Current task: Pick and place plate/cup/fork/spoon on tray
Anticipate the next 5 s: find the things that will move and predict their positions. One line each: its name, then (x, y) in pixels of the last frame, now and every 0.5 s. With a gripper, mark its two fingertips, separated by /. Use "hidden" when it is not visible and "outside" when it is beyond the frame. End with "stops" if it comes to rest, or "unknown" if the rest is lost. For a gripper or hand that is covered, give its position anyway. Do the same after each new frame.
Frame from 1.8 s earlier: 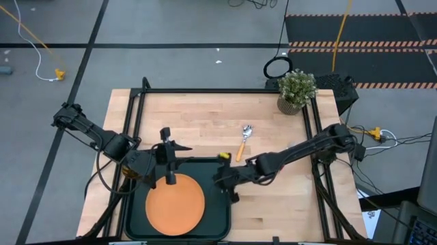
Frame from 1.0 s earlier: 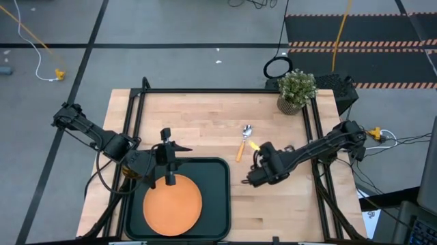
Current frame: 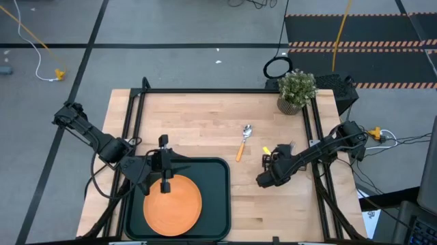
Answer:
fork with pink handle: (284, 159) hidden hidden (270, 164) (252, 168) (227, 180) (212, 194) (203, 200) (199, 199) (202, 192) (209, 191)
robot's left gripper: (190, 158)/(190, 166) (190, 158)/(191, 166) (190, 158)/(191, 166) (190, 158)/(190, 166) (189, 158)/(190, 165) (188, 161)/(188, 169) (185, 167)/(185, 175) (182, 171)/(182, 178) (180, 174)/(180, 182) (179, 175)/(179, 183) (180, 171)/(181, 179)
robot's right gripper: (280, 156)/(286, 157) (283, 157)/(289, 158) (283, 156)/(287, 157) (273, 156)/(275, 156) (253, 164)/(254, 164) (225, 178)/(225, 177) (209, 196)/(209, 195) (200, 203)/(201, 202) (195, 199)/(196, 199) (203, 191)/(204, 191) (207, 189)/(209, 189)

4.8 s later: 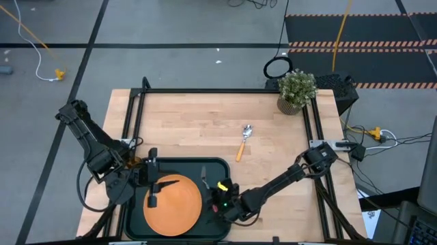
robot's left gripper: (179, 173)/(179, 181) (182, 167)/(183, 175) (183, 166)/(183, 174) (183, 166)/(183, 174) (183, 166)/(183, 174) (183, 167)/(184, 174) (186, 161)/(186, 169) (187, 157)/(188, 165) stops
robot's right gripper: (207, 188)/(208, 188) (208, 191)/(209, 190) (207, 193)/(209, 192) (206, 195)/(209, 193) (209, 212)/(211, 208) (213, 213)/(212, 211) (214, 208)/(214, 208) (213, 210)/(213, 210) (212, 213)/(212, 213) (209, 214)/(209, 214) (212, 210)/(212, 210)

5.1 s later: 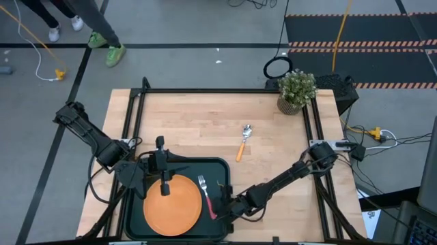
robot's right gripper: (213, 211)/(213, 211) (211, 215)/(211, 215) (208, 214)/(208, 214) (204, 203)/(204, 203) (201, 184)/(201, 184) (205, 185)/(205, 185) (208, 188)/(208, 188) (208, 189)/(208, 189) (206, 188)/(206, 188) (222, 169)/(222, 169) (233, 143)/(238, 141)

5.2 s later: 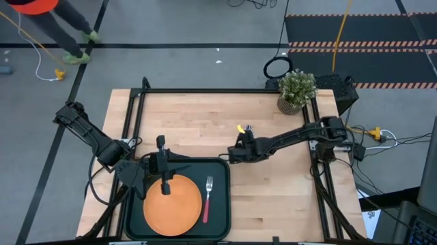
spoon with orange handle: (244, 142) hidden hidden hidden (242, 143) (241, 149) (233, 165) (221, 187) (212, 202) (220, 202) (219, 200)
robot's right gripper: (239, 144)/(245, 142) (239, 144)/(247, 142) (235, 136)/(243, 135) (235, 140)/(243, 139) (240, 142)/(245, 141) (241, 146)/(242, 146) (231, 162)/(232, 162) (221, 188)/(222, 187) (208, 202)/(209, 202) (218, 199)/(219, 199) (217, 196)/(218, 196)

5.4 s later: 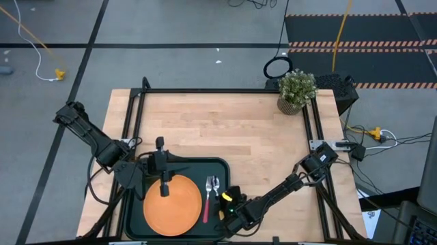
robot's left gripper: (189, 159)/(190, 167) (189, 159)/(190, 167) (189, 159)/(190, 167) (189, 159)/(190, 167) (189, 159)/(190, 167) (189, 159)/(190, 167) (188, 159)/(189, 166) (198, 154)/(198, 154) (194, 131)/(194, 131) (191, 134)/(191, 135) (190, 134)/(190, 135)
robot's right gripper: (216, 196)/(218, 196) (216, 197)/(218, 197) (216, 199)/(218, 199) (216, 198)/(221, 197) (217, 198)/(223, 194) (219, 197)/(222, 188) (223, 178)/(223, 177) (237, 158)/(237, 158) (260, 146)/(260, 146) (265, 155)/(265, 155) (268, 162)/(268, 162)

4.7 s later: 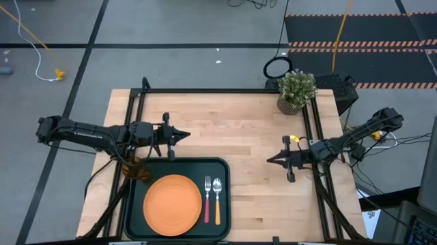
robot's left gripper: (190, 134)/(190, 134) (190, 135)/(190, 135) (191, 136)/(191, 136) (191, 136)/(191, 137) (190, 133)/(190, 133) (190, 132)/(190, 133) (190, 132)/(190, 133) (189, 136)/(189, 136) (184, 148)/(184, 148) (182, 149)/(182, 149) (176, 140)/(176, 140)
robot's right gripper: (266, 160)/(266, 160) (268, 160)/(268, 160) (266, 150)/(266, 150) (266, 147)/(266, 147) (271, 153)/(271, 153) (276, 152)/(276, 152) stops

